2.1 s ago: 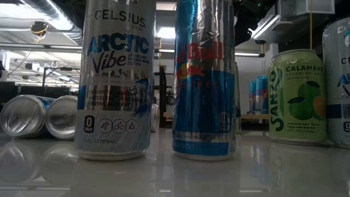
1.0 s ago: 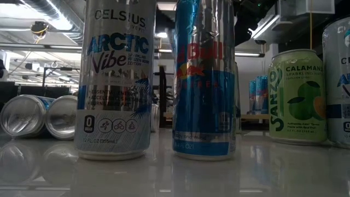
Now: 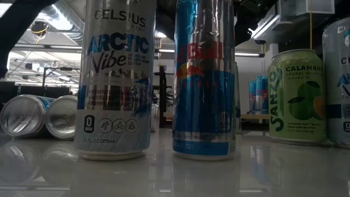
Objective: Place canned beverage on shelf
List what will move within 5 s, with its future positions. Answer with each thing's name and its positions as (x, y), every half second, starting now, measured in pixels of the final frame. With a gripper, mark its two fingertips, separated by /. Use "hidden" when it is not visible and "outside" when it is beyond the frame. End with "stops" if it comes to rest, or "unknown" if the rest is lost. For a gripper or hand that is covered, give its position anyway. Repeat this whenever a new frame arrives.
left gripper: (194, 55)/(208, 52) (194, 61)/(208, 58) (194, 61)/(208, 58) (194, 61)/(208, 58) (189, 54)/(208, 49) (168, 48)/(188, 40) (133, 53)/(155, 45) (119, 59)/(141, 57) (117, 62)/(139, 61) (115, 66)/(137, 66) (115, 66)/(137, 66)
right gripper: (201, 55)/(220, 60) (200, 56)/(218, 61) (201, 57)/(214, 61) (201, 57)/(214, 61) (201, 55)/(214, 59) (202, 51)/(215, 54) (206, 50)/(220, 53) (214, 52)/(227, 53) (217, 52)/(231, 53) (221, 51)/(235, 53) (221, 51)/(235, 53)

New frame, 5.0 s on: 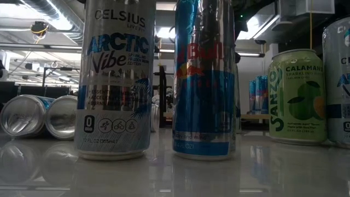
blue and silver Red Bull can: (229, 63) (229, 70) (233, 81) (236, 92) (236, 92) (237, 94) (240, 96) stops
right gripper: (221, 51)/(235, 53) (222, 57)/(235, 60) (226, 67)/(239, 71) (231, 78)/(242, 82) (231, 78)/(242, 82) (233, 80)/(244, 84) (235, 83)/(246, 87) stops

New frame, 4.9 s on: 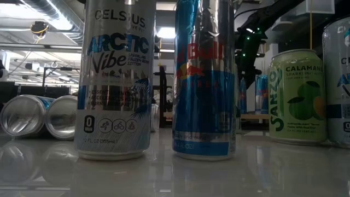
right gripper: (232, 85)/(247, 90) (232, 74)/(243, 79) (243, 67)/(253, 67) (260, 63)/(264, 65) (261, 65)/(264, 67) (261, 67)/(264, 69) (261, 70)/(265, 71) (261, 72)/(265, 73) (261, 73)/(265, 74) (261, 76)/(265, 77) (260, 79)/(265, 80)

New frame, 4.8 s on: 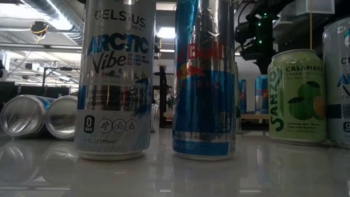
left gripper: (115, 66)/(137, 66) (115, 66)/(137, 66) (115, 66)/(137, 66) (114, 66)/(136, 66) (113, 68)/(135, 68) (112, 69)/(134, 69) (112, 72)/(134, 72) (113, 75)/(134, 75) (115, 78)/(133, 78) (117, 81)/(133, 81) (123, 73)/(137, 72)
right gripper: (261, 78)/(266, 79) (258, 80)/(264, 82) (257, 71)/(262, 72) (250, 62)/(255, 64) (232, 52)/(242, 56) (217, 49)/(232, 54) (211, 52)/(229, 57) stops

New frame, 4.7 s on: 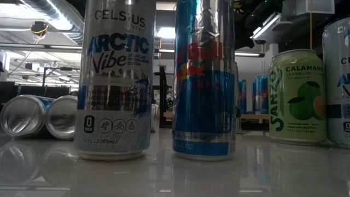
left gripper: (118, 82)/(132, 82) (127, 67)/(141, 65) (136, 51)/(149, 48) (154, 40)/(167, 36) (183, 39)/(197, 36) (191, 57)/(206, 54) (191, 67)/(206, 63) (191, 71)/(206, 67) (191, 71)/(206, 67) (188, 67)/(208, 62) (160, 56)/(180, 52)
right gripper: (211, 52)/(229, 57) (211, 52)/(229, 57) (211, 52)/(229, 57) (211, 52)/(229, 57) (210, 52)/(228, 58) (207, 54)/(225, 60) (203, 59)/(220, 64) (202, 62)/(216, 67) (202, 62)/(215, 66) (202, 61)/(215, 65) (202, 57)/(215, 60)

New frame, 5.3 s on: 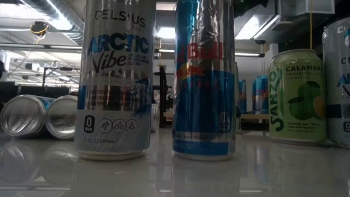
left gripper: (129, 55)/(149, 52) (115, 63)/(137, 63) stops
right gripper: (202, 54)/(216, 56) (205, 51)/(219, 54) (207, 51)/(221, 54) (208, 51)/(221, 54) (207, 51)/(221, 54) (203, 51)/(217, 54) (200, 52)/(214, 54) (203, 52)/(216, 55) (206, 52)/(219, 56) (215, 57)/(227, 61) (230, 63)/(241, 68)

